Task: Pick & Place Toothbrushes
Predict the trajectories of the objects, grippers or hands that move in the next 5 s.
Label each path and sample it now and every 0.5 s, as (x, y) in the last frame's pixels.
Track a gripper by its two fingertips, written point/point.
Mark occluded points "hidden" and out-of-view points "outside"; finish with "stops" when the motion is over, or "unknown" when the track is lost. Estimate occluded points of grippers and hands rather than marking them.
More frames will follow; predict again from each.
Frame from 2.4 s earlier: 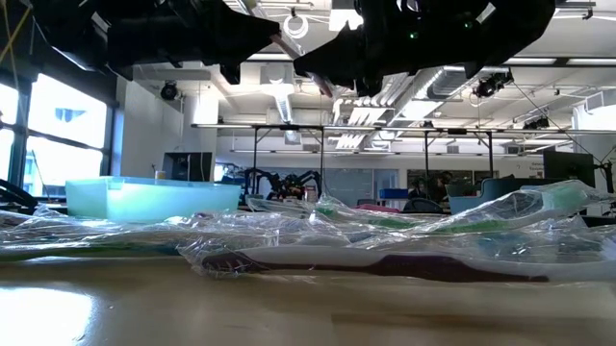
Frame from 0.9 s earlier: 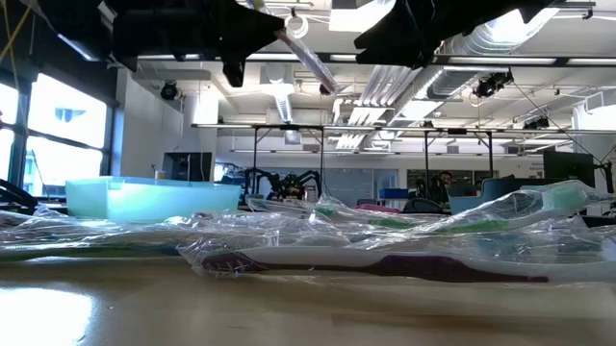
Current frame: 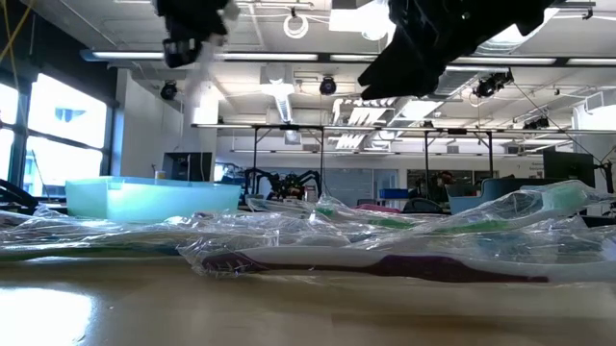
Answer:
wrapped purple toothbrush: (209, 56) (19, 19) hidden hidden hidden hidden hidden hidden hidden hidden hidden
robot's left gripper: (220, 42)/(221, 36) outside outside outside outside outside outside outside (114, 63)/(114, 63) (211, 90)/(211, 90) (229, 130)/(229, 130)
robot's right gripper: (359, 83)/(363, 97) (348, 96)/(354, 110) (336, 99)/(344, 114) (336, 99)/(344, 114) (336, 99)/(344, 114) (336, 98)/(344, 114) (336, 97)/(344, 114) (336, 97)/(344, 114) (337, 99)/(343, 113) (342, 107)/(347, 118) (344, 110)/(349, 122)

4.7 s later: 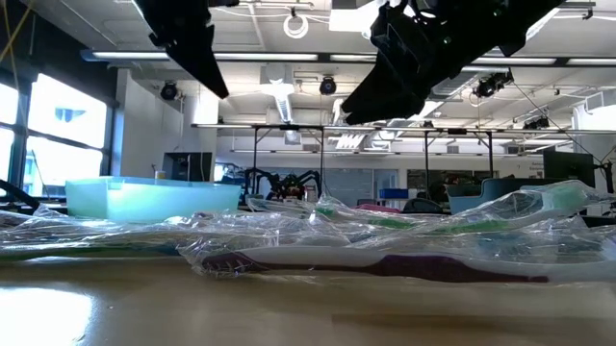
robot's left gripper: (225, 98)/(225, 98) (235, 153)/(235, 153) (247, 154)/(247, 154) (238, 169)/(238, 169) (231, 114)/(231, 114) (202, 95)/(202, 95) (198, 97)/(198, 97) (200, 100)/(200, 100) (196, 110)/(196, 110) stops
robot's right gripper: (344, 110)/(349, 122) (344, 110)/(349, 122) (343, 110)/(351, 124) (344, 115)/(356, 128) (346, 119)/(359, 132) (347, 119)/(358, 131) (345, 117)/(355, 127) (341, 113)/(351, 122) (340, 115)/(351, 123) (340, 114)/(351, 123) (336, 101)/(346, 114)

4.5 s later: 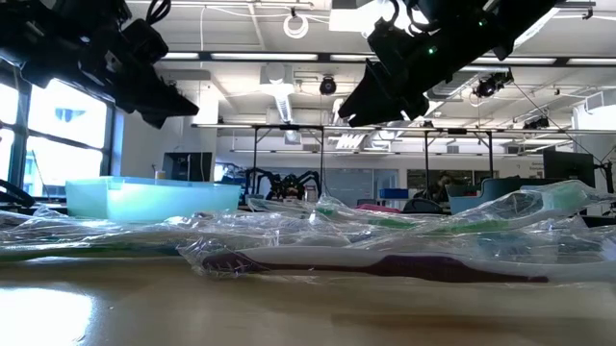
wrapped green toothbrush: (390, 220) (390, 220) (390, 220) (390, 220) (389, 221) (388, 214) (387, 202) (370, 156) (350, 109) (336, 78) (332, 65)
robot's left gripper: (195, 110)/(195, 110) (195, 111)/(195, 110) (196, 111)/(196, 111) (196, 111)/(196, 110) (196, 110)/(195, 110) (196, 110)/(195, 110) (196, 111)/(196, 111) (197, 108)/(197, 108) (198, 105)/(198, 105) (225, 94)/(220, 87) (248, 76)/(244, 64)
robot's right gripper: (340, 114)/(351, 123) (336, 101)/(346, 114) (341, 111)/(352, 121) (322, 176)/(336, 181) (324, 201)/(339, 204) (330, 203)/(334, 204) (329, 202)/(329, 202) (312, 130)/(312, 130) (302, 73)/(302, 73) (301, 40)/(301, 40) (303, 6)/(304, 6)

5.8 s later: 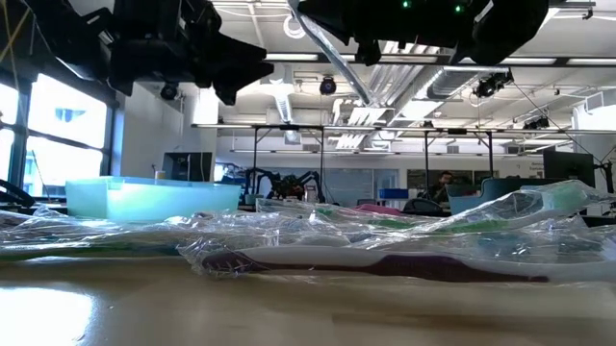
wrapped green toothbrush: (329, 50) (330, 52) (330, 49) (329, 46) (330, 46) (330, 45) (331, 46) (331, 48) (331, 51) (328, 57) (312, 75)
robot's left gripper: (272, 69)/(265, 55) (272, 71)/(264, 58) (272, 69)/(265, 56) (286, 54)/(278, 41) (319, 43)/(312, 28) (322, 49)/(318, 35) (325, 45)/(322, 31) (325, 42)/(323, 35) (324, 44)/(324, 41) (324, 50)/(323, 47) (307, 73)/(307, 70)
robot's right gripper: (302, 6)/(302, 7) (302, 9)/(302, 10) (302, 8)/(302, 8) outside (304, 0)/(304, 1) outside outside outside (302, 2)/(302, 2) outside/(304, 9) outside/(325, 15)

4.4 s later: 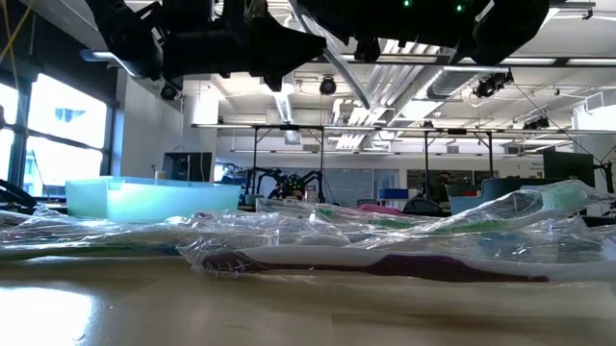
wrapped green toothbrush: (330, 54) (321, 70) (268, 77) (212, 99) (169, 135) (142, 168) (132, 183) hidden hidden hidden hidden
robot's left gripper: (324, 48)/(324, 45) (315, 68)/(314, 65) (265, 73)/(264, 71) (205, 83)/(207, 81) (176, 125)/(178, 124) (147, 157)/(149, 158) (143, 171)/(145, 172) (148, 169)/(156, 173) (187, 165)/(190, 166) (213, 152)/(213, 152) (244, 125)/(244, 125)
robot's right gripper: outside/(303, 7) outside/(316, 13) (331, 9)/(335, 24) (332, 19)/(336, 32) (332, 21)/(336, 33) (334, 29)/(337, 40) (334, 29)/(337, 40) (334, 29)/(337, 40) (334, 31)/(338, 42) (334, 31)/(338, 42) (338, 45)/(341, 56)

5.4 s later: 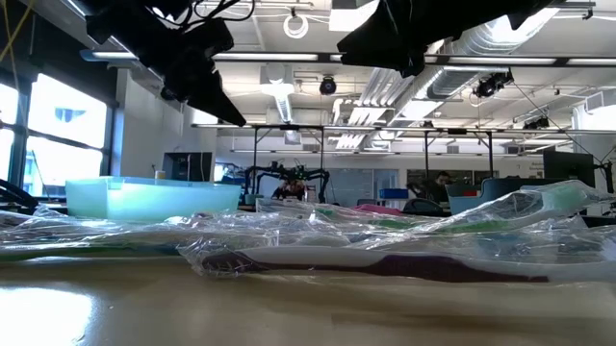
robot's left gripper: (243, 124)/(243, 124) (243, 124)/(243, 124) (239, 127)/(239, 127) (207, 108)/(207, 108) (166, 59)/(165, 59) (163, 57)/(163, 57) (164, 58)/(164, 58) (164, 58)/(164, 58) (164, 58)/(164, 58) (163, 58)/(163, 58) (165, 67)/(163, 66)
robot's right gripper: (339, 49)/(343, 60) (339, 49)/(343, 60) (339, 49)/(343, 60) (339, 49)/(343, 60) (339, 49)/(343, 60) (339, 49)/(343, 60) (336, 36)/(338, 43) (344, 54)/(345, 59) (349, 147)/(350, 148) (371, 184)/(373, 183) (374, 215)/(376, 213)

